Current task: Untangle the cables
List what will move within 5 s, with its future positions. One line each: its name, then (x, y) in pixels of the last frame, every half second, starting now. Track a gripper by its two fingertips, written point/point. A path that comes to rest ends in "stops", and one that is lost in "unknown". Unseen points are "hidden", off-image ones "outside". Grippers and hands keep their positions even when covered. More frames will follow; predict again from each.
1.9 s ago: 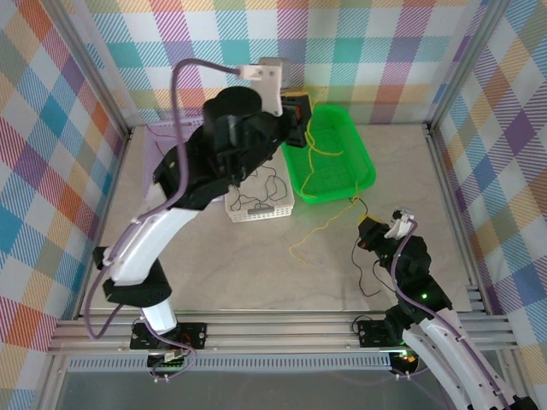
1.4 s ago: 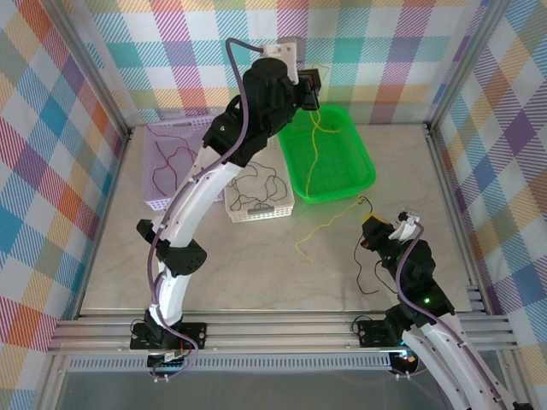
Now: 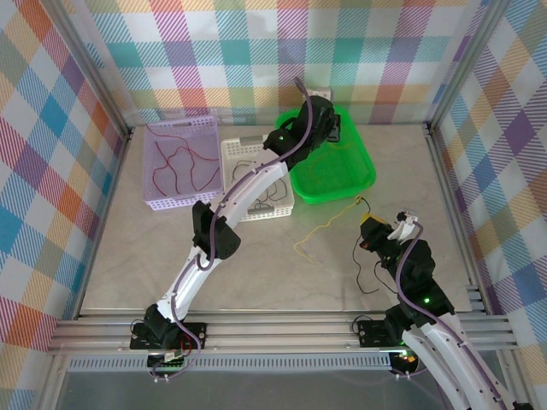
yellow cable: (325, 152) (329, 160) stops
yellow cable: (325, 225) (325, 225) (325, 225) (324, 225) (322, 225) (321, 225) (316, 223) (300, 213) (283, 203) (277, 188) (287, 167)
robot's left gripper: (330, 118)/(330, 118) (323, 147)/(323, 147) (317, 150)/(326, 150) (310, 165)/(323, 166) (319, 191)/(337, 193) (318, 216)/(336, 220) (325, 220)/(333, 222) (322, 222)/(322, 222) (291, 205)/(291, 205) (250, 184)/(250, 184) (273, 153)/(273, 153)

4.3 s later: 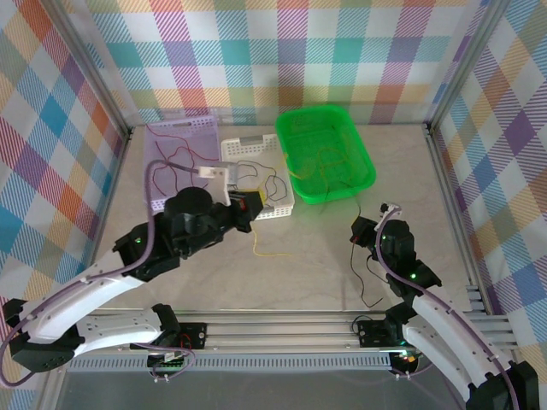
yellow cable: (273, 196) (283, 176) (293, 155) (302, 138) (309, 138) (312, 142) (315, 148) (317, 153) (320, 154) (324, 152) (326, 152)
black cable: (356, 245) (360, 246) (363, 248) (366, 248) (366, 247) (366, 247) (366, 247) (365, 248) (363, 246) (361, 244) (339, 217)
robot's left gripper: (263, 193)/(263, 193) (257, 168)/(257, 168) (288, 136)/(288, 136) (304, 111)/(304, 111) (309, 101)/(309, 101) (307, 121)/(307, 121) (311, 141)/(311, 141) (317, 153)/(317, 153) (314, 162)/(327, 162) (319, 147)/(338, 147) (273, 142)/(303, 145)
robot's right gripper: (357, 218)/(357, 218) (361, 220)/(361, 220) (371, 217)/(371, 217) (373, 217)/(373, 217) (374, 217)/(374, 217) (374, 217)/(374, 217) (373, 218)/(373, 218) (372, 218)/(372, 218) (370, 218)/(370, 218) (367, 216)/(367, 216) (355, 194)/(355, 194)

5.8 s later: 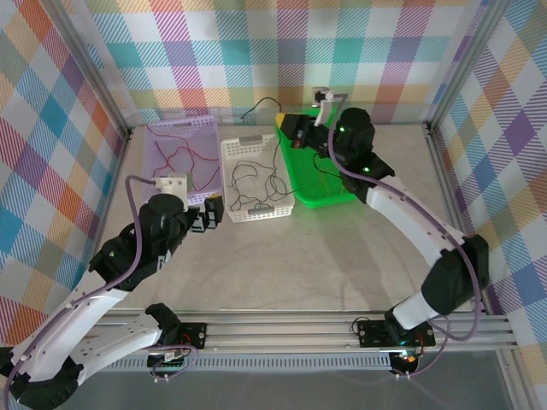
black cable: (279, 148) (263, 162) (259, 173) (256, 177) (258, 173) (261, 167) (260, 167) (258, 167) stops
robot's left gripper: (177, 194)/(214, 196) (154, 207)/(193, 205) (157, 207)/(195, 206) (160, 206)/(198, 207) (161, 206)/(200, 207) (162, 206)/(201, 207) (163, 207)/(201, 208) (167, 214)/(203, 215) (157, 217)/(189, 214) (161, 214)/(191, 208) (168, 207)/(197, 203)
robot's right gripper: (279, 116)/(279, 116) (253, 142)/(253, 142) (250, 175)/(250, 175) (255, 177)/(260, 177) (251, 165)/(266, 165) (253, 159)/(270, 159) (260, 155)/(288, 150) (346, 169)/(379, 170) (366, 199)/(396, 202) (366, 196)/(395, 198) (366, 195)/(395, 197)

